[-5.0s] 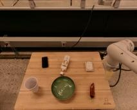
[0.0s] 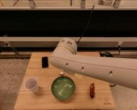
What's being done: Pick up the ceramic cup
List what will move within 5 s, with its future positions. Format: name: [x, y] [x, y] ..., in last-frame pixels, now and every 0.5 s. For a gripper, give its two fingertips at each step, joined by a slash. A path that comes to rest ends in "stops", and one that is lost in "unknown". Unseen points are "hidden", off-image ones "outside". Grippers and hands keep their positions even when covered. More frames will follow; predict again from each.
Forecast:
robot's right gripper: [79, 79]/[64, 68] [77, 80]/[61, 70] [72, 81]/[56, 72] [66, 83]/[49, 74] [66, 86]/[48, 78] [65, 89]/[47, 81] [63, 92]/[45, 85] [62, 96]/[44, 90] [58, 99]/[40, 95] [56, 103]/[37, 99] [56, 103]/[38, 100]

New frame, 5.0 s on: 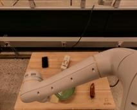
robot's right gripper: [56, 103]/[38, 100] [57, 104]/[40, 101] [56, 104]/[43, 102] [56, 104]/[43, 102] [56, 104]/[44, 103] [52, 104]/[48, 104] [51, 104]/[49, 104] [51, 104]/[49, 104] [52, 104]/[50, 104] [52, 100]/[41, 101] [50, 92]/[31, 94]

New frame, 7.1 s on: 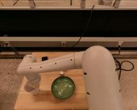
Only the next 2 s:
white cup: [31, 88] [34, 87] [37, 86] [37, 85] [38, 85]
robot's right gripper: [39, 89]/[36, 89] [39, 87]/[38, 87] [42, 86]/[41, 86] [43, 86]/[42, 86] [43, 85]/[42, 85]

